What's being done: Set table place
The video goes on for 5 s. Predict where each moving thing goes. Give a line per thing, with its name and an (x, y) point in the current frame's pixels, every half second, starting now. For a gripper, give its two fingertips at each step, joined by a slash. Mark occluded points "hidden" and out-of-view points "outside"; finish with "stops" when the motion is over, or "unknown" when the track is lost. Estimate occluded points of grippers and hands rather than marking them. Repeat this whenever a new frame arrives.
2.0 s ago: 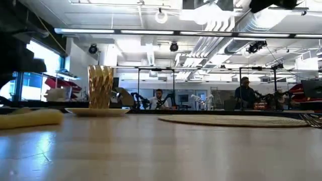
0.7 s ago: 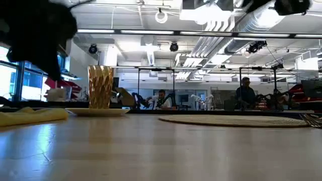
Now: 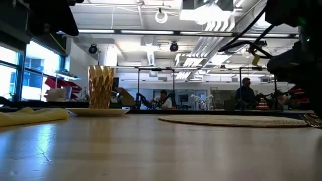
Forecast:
metal fork: (312, 121) (308, 122) (234, 53) (186, 10) (181, 9) (179, 11) (150, 22) (55, 68) (43, 119) (39, 122) (40, 117)
left gripper: (78, 35)/(71, 34) (76, 35)/(70, 34) (114, 13)/(109, 13) (150, 7)/(150, 1) (174, 19)/(180, 6) (178, 21)/(181, 14) (145, 26)/(147, 22) (34, 46)/(33, 42) outside (21, 120)/(8, 120) (20, 116)/(9, 117)
right gripper: (321, 120)/(321, 120) (321, 122)/(321, 122) (238, 57)/(238, 56) (185, 15)/(185, 12) (182, 8)/(181, 6) (183, 9)/(182, 5) (183, 11)/(182, 6) (188, 12)/(190, 10) stops

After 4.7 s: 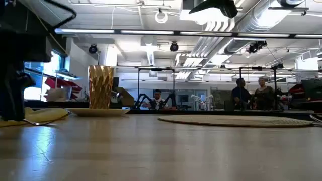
metal fork: (40, 122) (40, 114) (40, 107) (39, 113) (33, 121) (33, 114) (34, 122) (30, 114) (28, 114) (25, 113) (23, 113)
left gripper: (21, 120)/(8, 120) (19, 114)/(9, 114) (17, 107)/(11, 108) (11, 114)/(6, 116) (6, 121)/(1, 122) (7, 117)/(2, 118) (9, 120)/(3, 121) (6, 116)/(1, 117) (5, 116)/(1, 117) (3, 117)/(0, 117) (2, 118)/(0, 118)
right gripper: (189, 14)/(190, 12) (190, 14)/(191, 12) (190, 15)/(191, 13) (190, 16)/(191, 14) (190, 16)/(191, 14) (189, 20)/(178, 2) stops

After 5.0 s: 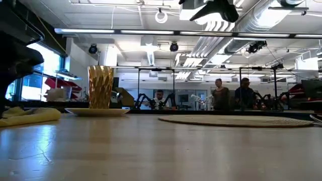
yellow cloth napkin: (28, 117) (25, 116) (23, 116) (23, 116) (23, 116) (23, 116) (24, 116) (26, 113) (37, 106) (44, 114) (43, 117)
metal fork: (23, 113) (18, 112) (15, 112) (15, 112) (15, 112) (15, 112) (16, 112) (16, 112) hidden hidden hidden
round woven placemat: (235, 121) (235, 121) (217, 124) (170, 133) (132, 141) stops
left gripper: (2, 118)/(0, 118) outside outside outside outside (42, 89)/(34, 95) (16, 115)/(9, 119) (18, 113)/(14, 115) (42, 96)/(37, 98) (65, 99)/(59, 103) (70, 67)/(61, 80)
right gripper: (190, 21)/(179, 4) (224, 75)/(214, 64) (225, 109)/(217, 103) (177, 112)/(171, 108) (138, 102)/(132, 97) (147, 44)/(143, 41) (149, 37)/(144, 34) (157, 35)/(152, 32) (159, 33)/(154, 30) (161, 30)/(157, 28) (185, 19)/(180, 16)

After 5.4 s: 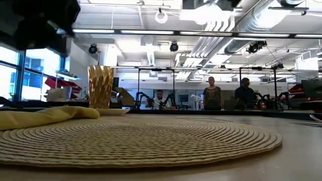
amber faceted tumbler: (100, 87) (100, 87) (101, 86) (107, 80) (113, 74) (141, 74) (185, 79) (195, 82) (198, 84) (201, 87) (202, 87)
left gripper: (74, 36)/(67, 55) (91, 22)/(85, 34) (106, 15)/(101, 19) (111, 32)/(108, 36) (117, 50)/(114, 52) (145, 59)/(143, 60) (188, 62)/(186, 64) (200, 57)/(196, 59) (204, 50)/(198, 53) (208, 43)/(201, 46) (151, 46)/(143, 48)
right gripper: (234, 8)/(229, 3) (232, 10)/(229, 7) (230, 12)/(229, 10) outside outside outside outside outside outside outside (254, 6)/(252, 0)

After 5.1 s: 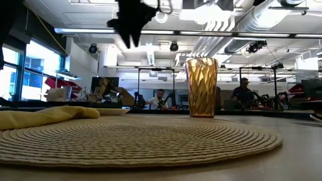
cream plate: (97, 112) (97, 112) (97, 112) (101, 112) (117, 112) (136, 111) (153, 110) (166, 110) (178, 109) (181, 94) (187, 50)
left gripper: (137, 47)/(129, 49) (93, 75)/(82, 75) (83, 96)/(69, 96) (84, 105)/(69, 105) (95, 108)/(86, 109) (111, 107)/(107, 109) (126, 105)/(123, 107) (139, 103)/(138, 107) (150, 104)/(153, 109) (154, 91)/(152, 94) (145, 59)/(142, 65)
right gripper: (254, 6)/(252, 0) (230, 15)/(225, 5) (212, 27)/(207, 18) (203, 35)/(198, 27) (204, 42)/(199, 35) (205, 64)/(201, 57) (202, 97)/(199, 87) (200, 111)/(197, 103) (199, 109)/(198, 105) (202, 95)/(201, 92) (202, 53)/(202, 50)

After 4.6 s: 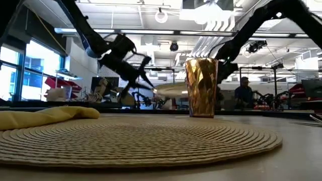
round woven placemat: (134, 141) (134, 141) (134, 141) (134, 141) (134, 141) (133, 141) (131, 140) (147, 142) (154, 142) (156, 143) (157, 143)
cream plate: (181, 90) (188, 40) hidden (165, 1) (163, 51) (136, 78) (110, 106) (128, 107) (138, 110) (140, 115) (143, 119)
left gripper: (154, 87)/(151, 89) (142, 52)/(140, 58) (125, 40)/(122, 45) (117, 40)/(113, 46) (118, 38)/(115, 43) stops
right gripper: (202, 92)/(201, 89) (202, 43)/(202, 40) (202, 0)/(202, 0) (207, 0)/(207, 0) (214, 60)/(212, 49) (189, 84)/(183, 69) (164, 108)/(153, 89) (181, 107)/(165, 84) (214, 91)/(196, 70) (257, 63)/(241, 49) (300, 36)/(287, 29)

